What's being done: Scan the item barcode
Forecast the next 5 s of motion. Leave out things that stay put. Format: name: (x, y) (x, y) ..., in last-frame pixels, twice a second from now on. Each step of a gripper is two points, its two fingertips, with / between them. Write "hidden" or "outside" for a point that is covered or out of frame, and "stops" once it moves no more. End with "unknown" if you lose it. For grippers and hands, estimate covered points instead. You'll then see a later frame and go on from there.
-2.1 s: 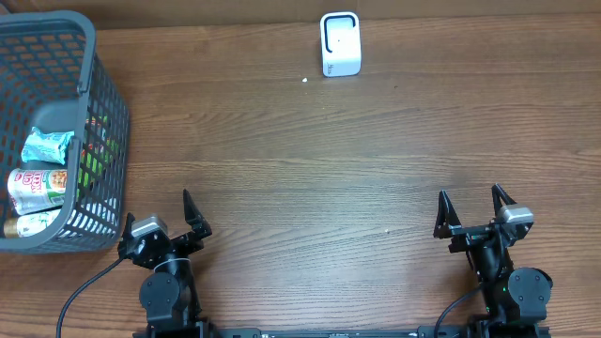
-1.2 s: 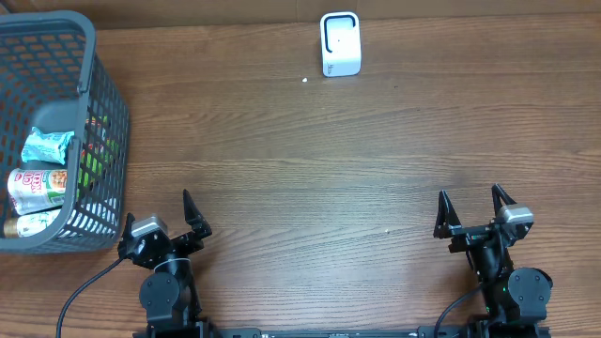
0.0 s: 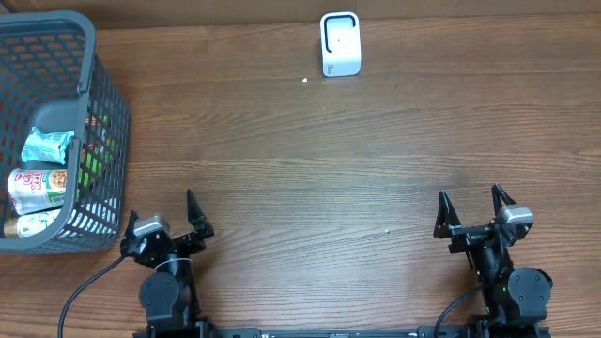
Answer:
robot's left gripper: (139, 212)/(186, 194) (155, 206)/(204, 196) (154, 185)/(205, 179) (162, 149)/(216, 152) (156, 122)/(211, 121) (130, 79)/(192, 78) outside/(46, 62) outside/(30, 96) (55, 147)/(84, 117) (78, 163)/(106, 136) (100, 161)/(103, 158)

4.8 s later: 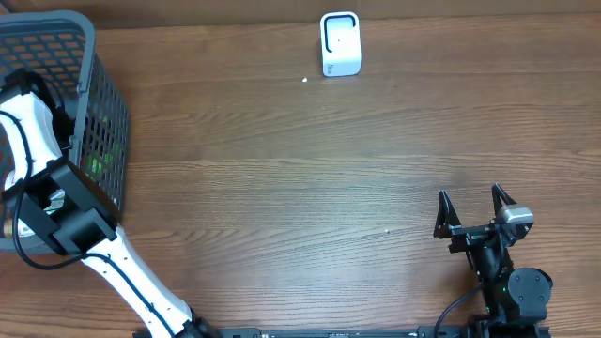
green snack bag: (90, 153) (80, 142) (67, 97) (132, 49) (203, 83) (276, 138) (319, 171) stops
white tube with gold cap: (60, 222) (58, 219) (54, 210) stops
robot's left gripper: (87, 171)/(115, 145) (100, 159)/(100, 159) (38, 103)/(39, 103) (107, 44)/(107, 44) (267, 119)/(267, 119) (308, 168)/(319, 166) (283, 148)/(327, 140) (103, 76)/(153, 42) outside/(1, 102) (18, 182)/(38, 136) (31, 195)/(50, 152)

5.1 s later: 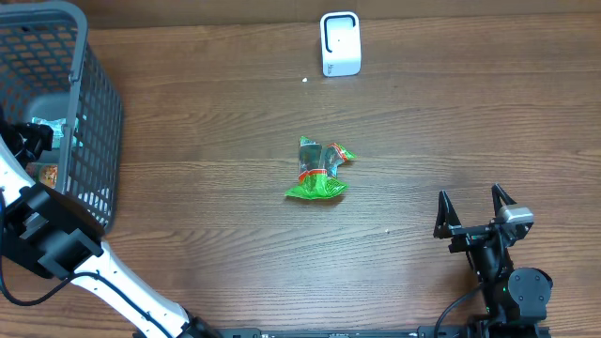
cup noodles: (28, 182) (28, 182) hidden hidden (31, 161) (26, 96) (98, 66) (170, 36) (240, 107) (254, 151) (256, 161)
robot's left gripper: (29, 195)/(48, 153) (27, 196)/(46, 156) (47, 205)/(63, 171) (49, 199)/(62, 176) (37, 172)/(52, 150) (27, 110)/(46, 86) (19, 66)/(47, 39) (161, 73)/(195, 60) (232, 139)/(260, 133) (247, 176)/(275, 171) (243, 173)/(285, 167)

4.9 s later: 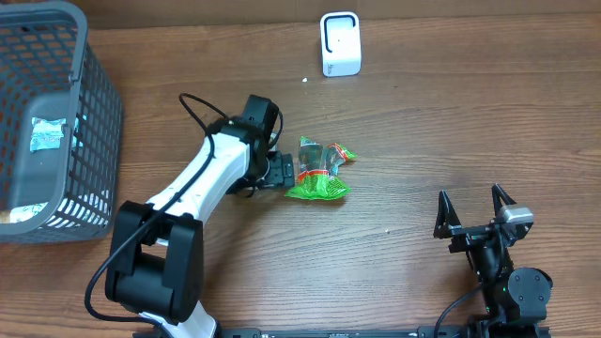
teal packet: (53, 134) (53, 134) (53, 134) (53, 134) hidden hidden hidden (74, 143) (75, 143) (75, 143) (69, 141)
robot's left gripper: (244, 185)/(285, 180) (198, 84)/(250, 68) outside/(32, 31) (39, 126)/(64, 87) (68, 146)/(92, 112) (76, 137)/(81, 129) (91, 149)/(91, 149) (74, 142)/(84, 124) (61, 154)/(83, 116) (56, 154)/(86, 122) (75, 149)/(76, 148)

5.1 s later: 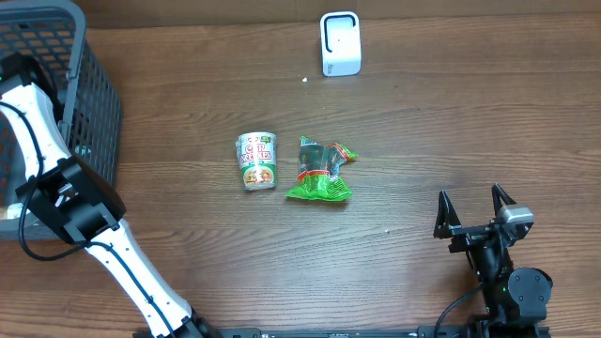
teal packet: (68, 141) (18, 86) (26, 79) (258, 86) (362, 139) (392, 157) (392, 163) stops
robot's left gripper: (76, 150)/(76, 149) (34, 97)/(34, 97) (31, 62)/(31, 62) (275, 85)/(275, 85) (363, 139)/(364, 139) (381, 158)/(393, 167) (366, 93)/(395, 108) (65, 57)/(100, 33) outside (21, 207)/(35, 175) (55, 228)/(67, 198)

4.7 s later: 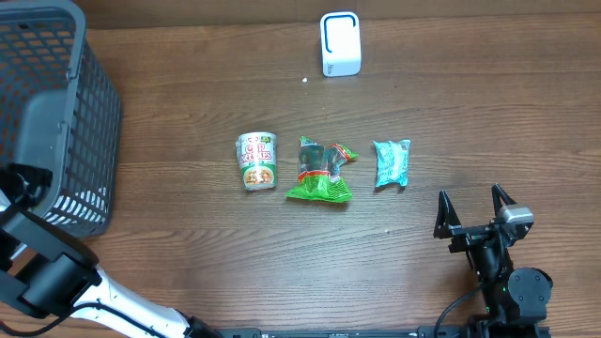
cup noodles: (256, 161) (256, 161) (256, 161) (256, 161) (256, 161) (256, 161) (257, 161) (261, 161) (277, 162) stops
white tube with gold cap: (53, 208) (50, 208) (44, 174) (35, 118) (92, 100) (172, 120) (211, 151) (224, 160) (245, 159) stops
robot's left gripper: (37, 222)/(50, 191) (59, 219)/(63, 209) (40, 195)/(40, 194) outside (96, 79)/(96, 79) (181, 128)/(181, 128) (213, 160)/(214, 160) (228, 160)/(228, 160) (246, 160)/(247, 160) (226, 174)/(253, 175) (225, 130)/(239, 129)

